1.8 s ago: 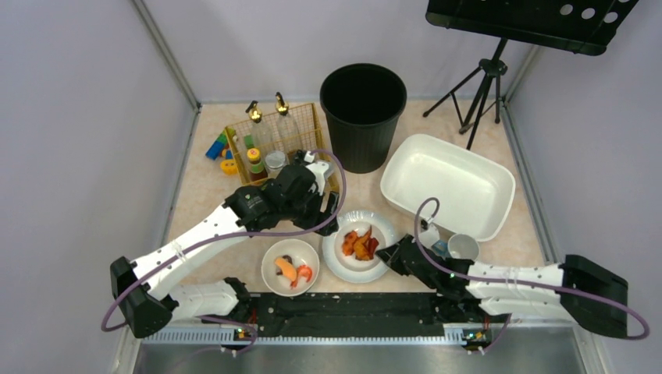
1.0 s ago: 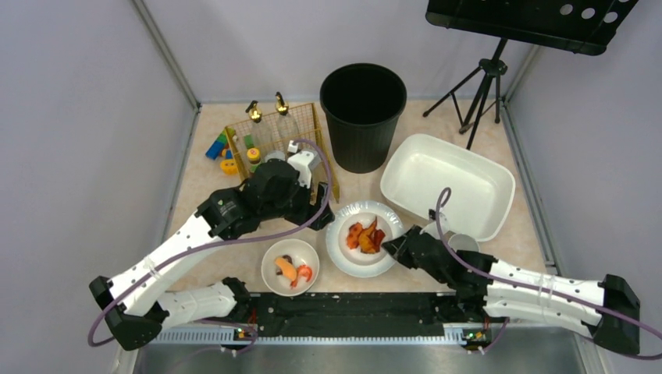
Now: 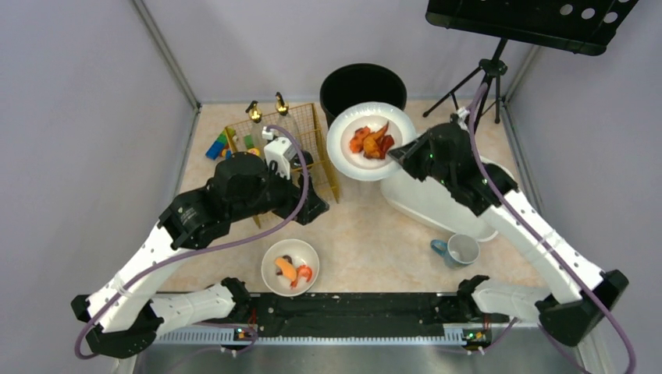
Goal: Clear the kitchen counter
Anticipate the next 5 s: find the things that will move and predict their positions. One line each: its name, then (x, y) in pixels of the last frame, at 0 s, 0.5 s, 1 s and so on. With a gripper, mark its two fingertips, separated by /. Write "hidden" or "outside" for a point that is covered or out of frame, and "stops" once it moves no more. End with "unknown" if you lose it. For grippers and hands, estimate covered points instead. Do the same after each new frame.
white plate: (371, 142) (373, 87) (378, 78) (377, 76) (354, 74) (343, 73) (378, 36) (445, 77) (457, 139) (442, 181) (433, 182)
orange-brown chicken pieces: (371, 142) (373, 88) (378, 81) (376, 83) (358, 86) hidden hidden hidden hidden hidden hidden
robot's left gripper: (305, 195)/(327, 205) (305, 196)/(328, 207) (306, 200)/(329, 210) (305, 199)/(329, 209) (302, 201)/(326, 210) (299, 205)/(323, 214) (299, 206)/(323, 215) (301, 207)/(325, 217) (311, 214)/(333, 224) (313, 220)/(334, 230) (314, 221)/(334, 231)
robot's right gripper: (392, 152)/(394, 154) (392, 99)/(394, 101) (398, 87)/(400, 89) (399, 79)/(401, 79) (372, 72)/(375, 71) (368, 78)/(370, 76) (398, 50)/(401, 49) (478, 78)/(482, 78) (476, 146)/(479, 147) (460, 189)/(463, 190) (447, 189)/(449, 191)

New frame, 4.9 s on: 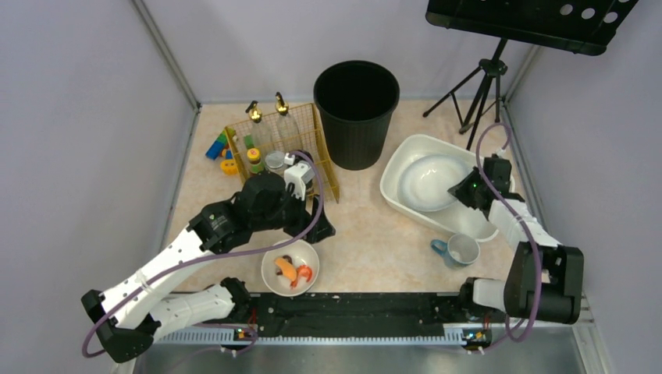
green bowl with white inside: (290, 268) (290, 268) (290, 268) (290, 268) (290, 268) (291, 267) (302, 257) (314, 252) (322, 242) (346, 175) (340, 102)
orange salmon piece: (287, 269) (287, 269) (287, 269) (287, 269) (287, 269) (287, 268) (297, 263) (309, 262) (317, 252) (342, 185) (336, 113)
red and white shrimp: (303, 275) (303, 275) (303, 275) (303, 275) (303, 275) (304, 274) (314, 262) (325, 255) (334, 244) (361, 175) (352, 99)
dark brown food piece: (283, 266) (283, 266) (283, 266) (283, 266) (283, 266) (284, 265) (294, 263) (304, 265) (311, 254) (335, 187) (331, 117)
robot's left gripper: (314, 221)/(334, 231) (314, 222)/(335, 231) (311, 218)/(333, 228) (292, 211)/(322, 220) (271, 231)/(302, 235) (264, 248)/(294, 245) (278, 255)/(293, 253) (294, 253)/(295, 253) (293, 256)/(295, 256) (315, 183)/(317, 183) (309, 102)/(311, 101)
robot's right gripper: (452, 191)/(454, 193) (439, 184)/(445, 193) (444, 180)/(459, 197) (453, 156)/(472, 167) (376, 206)/(392, 204) (362, 227)/(377, 223) (368, 234)/(382, 228) (370, 236)/(383, 229) (375, 236)/(389, 230) (384, 228)/(399, 222) (386, 238)/(400, 234)

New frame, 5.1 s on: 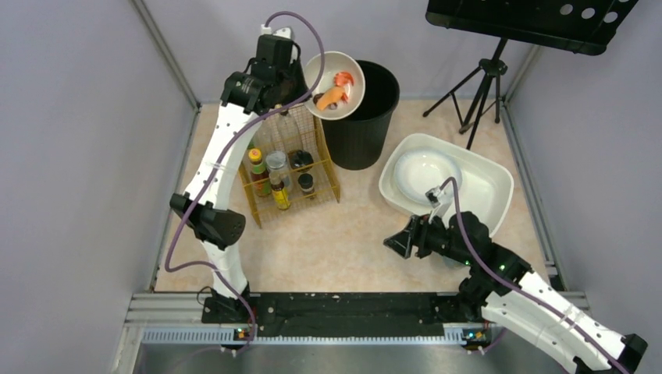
green bowl with white inside: (333, 86) (346, 73) (361, 85) (376, 90) (382, 73) (392, 70) (380, 66) (374, 62) (364, 107) (354, 147) (349, 164)
black trash bin: (356, 113) (356, 113) (356, 113) (368, 114) stops
orange salmon piece: (330, 98) (344, 83) (357, 94) (375, 107) hidden hidden hidden hidden hidden hidden hidden
red and white shrimp: (344, 83) (357, 67) (367, 79) (385, 98) hidden hidden hidden hidden hidden hidden hidden
dark brown food piece: (325, 101) (340, 86) (349, 89) hidden hidden hidden hidden hidden hidden hidden hidden
robot's left gripper: (306, 95)/(309, 94) (320, 78)/(323, 78) (335, 78)/(337, 78) (353, 80)/(356, 81) (350, 62)/(353, 63) (363, 62)/(365, 63) (349, 56)/(352, 57) (337, 44)/(340, 45) (331, 92)/(334, 93) (328, 138)/(330, 139) (322, 157)/(325, 157)
robot's right gripper: (385, 241)/(399, 236) (381, 245)/(394, 241) (381, 248)/(394, 244) (381, 248)/(394, 244) (380, 248)/(394, 244) (380, 249)/(393, 245) (381, 241)/(395, 236) (394, 215)/(411, 211) (411, 167)/(436, 162) (390, 154)/(416, 148) (374, 160)/(398, 154)

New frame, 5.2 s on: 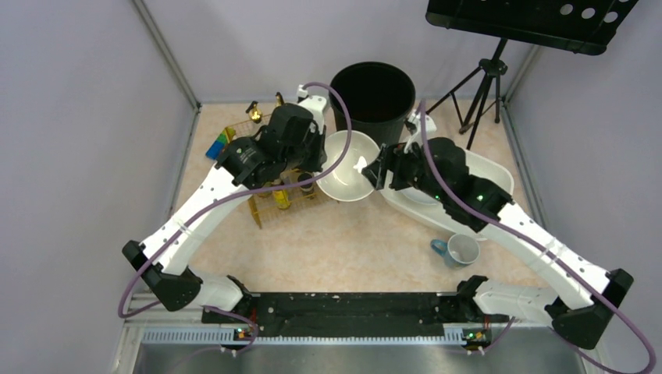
green bowl with white inside: (348, 166) (346, 183) (349, 192) (367, 196) (399, 185) (415, 173) (421, 168) (426, 167) stops
robot's left gripper: (322, 157)/(324, 157) (320, 173)/(323, 174) (322, 182)/(326, 183) (323, 179)/(344, 187) (306, 181)/(327, 192) (299, 202)/(324, 215) (299, 214)/(323, 227) stops
robot's right gripper: (364, 169)/(386, 165) (361, 179)/(372, 177) (363, 188)/(366, 187) (377, 198)/(380, 197) (423, 183)/(427, 184) (434, 180)/(438, 181) (437, 177)/(440, 179) (439, 175)/(442, 177) (442, 179)/(445, 181) (434, 167)/(450, 180) (449, 158)/(466, 170)

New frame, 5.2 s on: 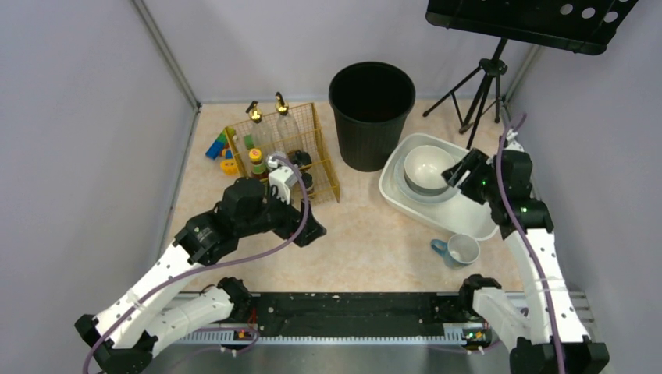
blue mug: (458, 250) (458, 250) (458, 250) (458, 250) (458, 250) (457, 245) (457, 219) (477, 186) (485, 185) stops
robot's left gripper: (302, 217)/(325, 230) (303, 224)/(326, 237) (306, 231)/(327, 244) stops
robot's right gripper: (445, 173)/(461, 183) (436, 212)/(452, 218) (438, 235)/(455, 240) (442, 237)/(457, 244) (445, 237)/(453, 241) (448, 240)/(449, 240) (446, 206)/(447, 207) (473, 174)/(474, 175) stops

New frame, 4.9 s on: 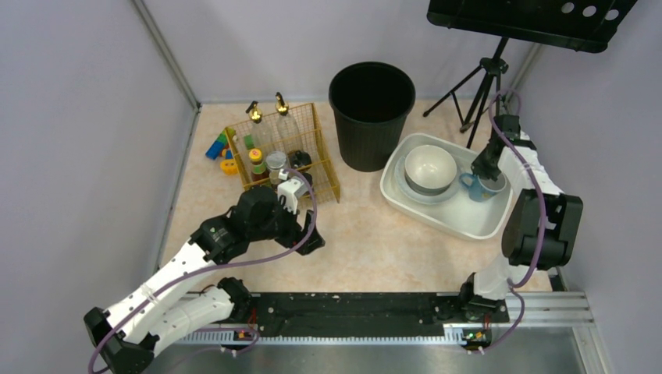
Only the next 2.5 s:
robot's left gripper: (301, 229)/(324, 242) (301, 229)/(323, 241) (302, 230)/(324, 242) (302, 230)/(323, 242) (300, 229)/(323, 241) (293, 217)/(319, 229)
robot's right gripper: (478, 175)/(479, 176) (472, 177)/(473, 178) (461, 180)/(475, 185) (461, 172)/(478, 179) (444, 133)/(478, 142) (393, 151)/(427, 149)

